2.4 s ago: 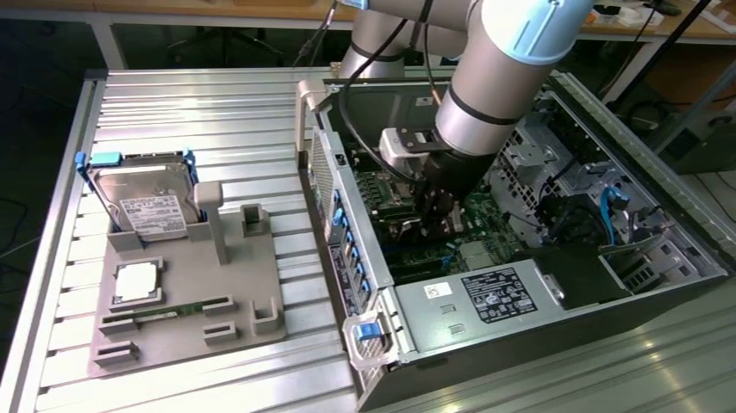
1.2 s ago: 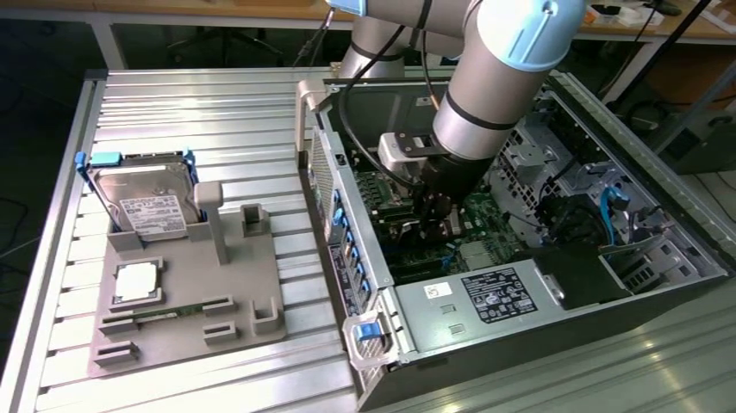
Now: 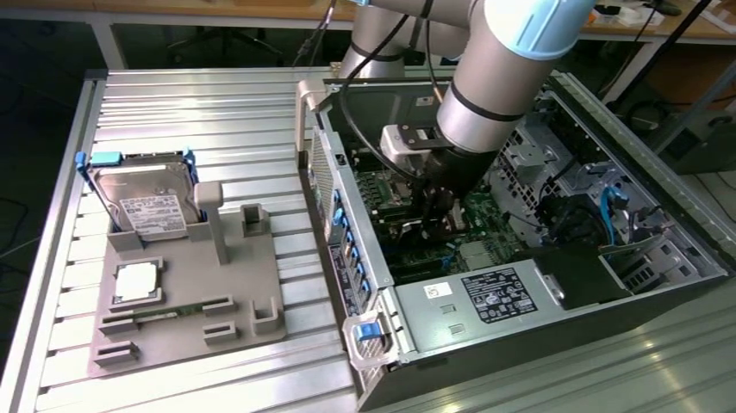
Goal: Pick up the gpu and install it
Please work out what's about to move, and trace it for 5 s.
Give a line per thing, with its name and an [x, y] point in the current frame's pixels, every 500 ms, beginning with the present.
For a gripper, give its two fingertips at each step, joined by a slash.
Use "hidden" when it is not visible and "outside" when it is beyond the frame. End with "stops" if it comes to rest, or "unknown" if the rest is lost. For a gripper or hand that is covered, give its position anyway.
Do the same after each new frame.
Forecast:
robot gripper: [434, 240]/[427, 221] [435, 238]/[429, 219] [437, 228]/[432, 211] [438, 218]/[435, 208] [437, 216]/[435, 208] [437, 215]/[435, 208] [436, 214]/[435, 209] [435, 215]/[434, 211] [434, 219]/[433, 214] stops

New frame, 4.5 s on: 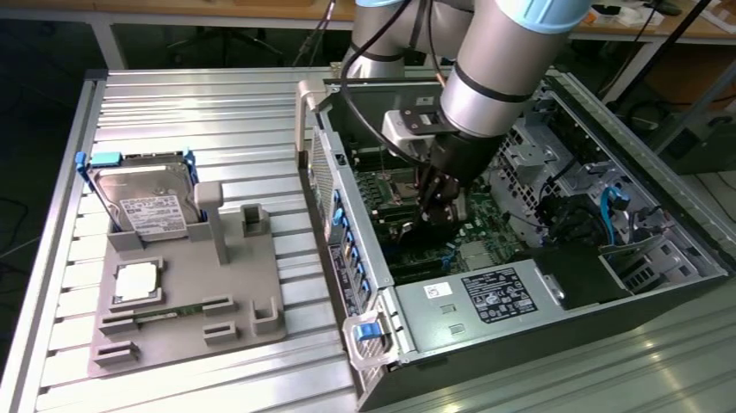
robot gripper: [432, 223]/[431, 218] [431, 221]/[429, 216] [416, 217]/[414, 212] [393, 217]/[392, 212] [384, 215]/[383, 210] [379, 213]/[377, 208] stops

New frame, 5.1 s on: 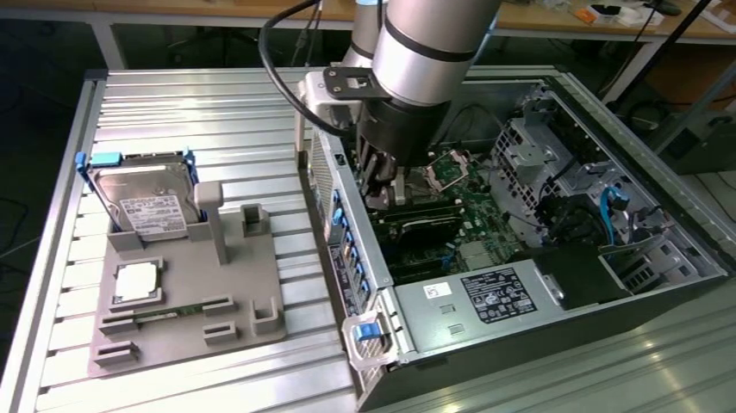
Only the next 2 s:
robot gripper: [377, 209]/[376, 204] [385, 208]/[384, 204] [393, 208]/[391, 203] [400, 207]/[399, 202] [405, 206]/[404, 202]

